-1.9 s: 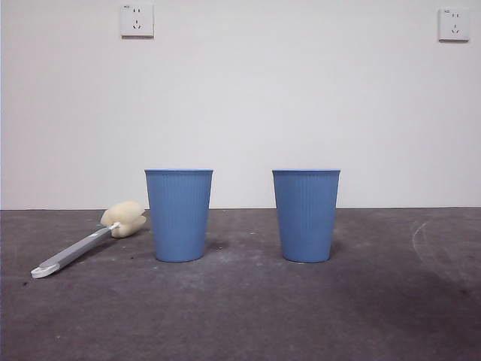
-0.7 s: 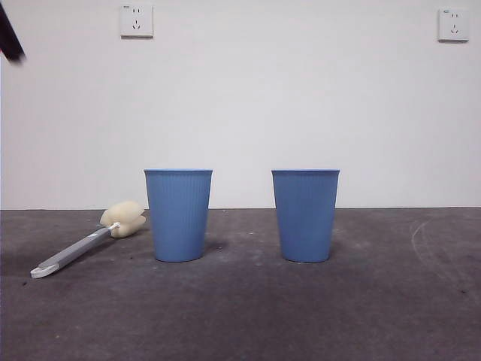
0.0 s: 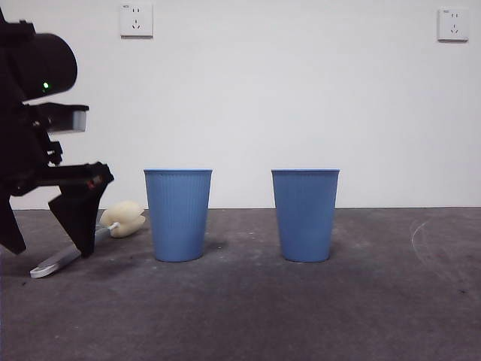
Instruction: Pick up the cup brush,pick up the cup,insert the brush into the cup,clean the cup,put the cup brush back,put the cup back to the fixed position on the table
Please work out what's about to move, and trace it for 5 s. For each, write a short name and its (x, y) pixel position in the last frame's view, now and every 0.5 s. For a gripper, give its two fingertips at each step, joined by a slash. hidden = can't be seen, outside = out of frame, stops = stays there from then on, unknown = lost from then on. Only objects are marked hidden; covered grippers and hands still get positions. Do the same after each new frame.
cup brush with sponge head: (96, 236) (96, 237) (96, 210) (78, 104) (61, 64) (53, 52) (55, 53) (56, 53) (62, 70) (84, 102) (128, 143)
blue ribbed cup: (306, 214) (306, 214) (306, 214) (306, 214) (306, 214) (306, 214) (306, 214) (305, 212) (322, 181) (377, 156) (401, 177)
left gripper: (20, 251)/(87, 256) (33, 263)/(61, 268) (30, 233)/(50, 240) (5, 119)/(19, 126) outside outside outside outside outside outside outside
right gripper: outside outside outside (419, 50)/(469, 105) (356, 134)/(413, 161) (301, 209)/(363, 216) (283, 232)/(339, 237) (276, 236)/(322, 239) (304, 214)/(352, 212) (395, 201)/(428, 186) (455, 229)/(455, 209)

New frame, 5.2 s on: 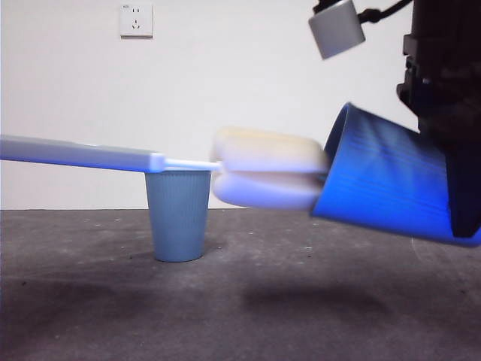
cup brush with sponge head: (147, 162) (187, 195) (193, 205) (115, 185) (129, 178) (213, 195) (166, 184) (94, 144) (34, 35) (58, 89) (93, 201)
blue ribbed cup: (399, 181) (347, 206) (321, 209) (338, 204) (320, 190) (306, 189) (304, 190) (299, 183) (266, 65) (271, 0) hidden
left gripper: outside outside outside outside outside (12, 187)/(1, 196) outside outside outside outside (32, 230)/(53, 235)
right gripper: (464, 235)/(455, 214) (407, 260)/(402, 233) (380, 262)/(377, 234) (392, 251)/(384, 226) (368, 240)/(364, 216) (355, 240)/(352, 217) (354, 244)/(350, 220) (343, 235)/(344, 212) (268, 104)/(322, 87) outside outside

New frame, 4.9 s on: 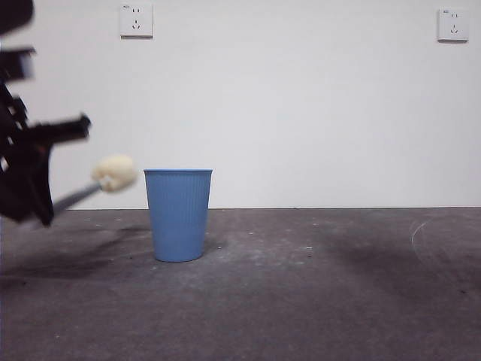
cup brush with sponge head: (89, 191) (104, 224) (104, 233) stops
blue ribbed cup: hidden hidden hidden (308, 0) (314, 69) (318, 173) (300, 200) (299, 214) stops
left gripper: (26, 219)/(47, 224) (47, 257)/(69, 261) (43, 265)/(86, 265) (27, 222)/(89, 213) (4, 121)/(54, 106) (0, 95)/(23, 82) (0, 94)/(20, 82) (0, 97)/(19, 85) (0, 103)/(12, 91) (0, 105)/(12, 93) (0, 95)/(17, 83)
right gripper: outside outside outside outside (286, 133)/(342, 132) (291, 208)/(339, 208) (275, 232)/(320, 232) (273, 244)/(318, 240) (266, 256)/(324, 250) (311, 236)/(379, 232) outside

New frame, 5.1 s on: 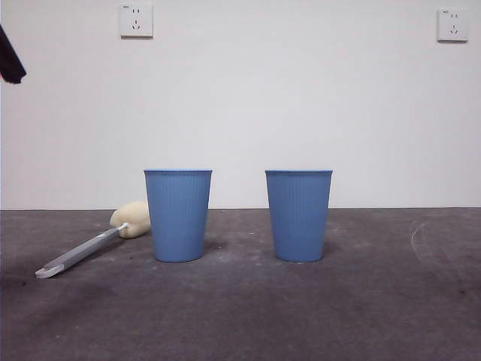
left gripper: (0, 93)/(18, 81) (0, 102)/(0, 89) outside (0, 79)/(35, 65) outside outside outside outside outside outside outside

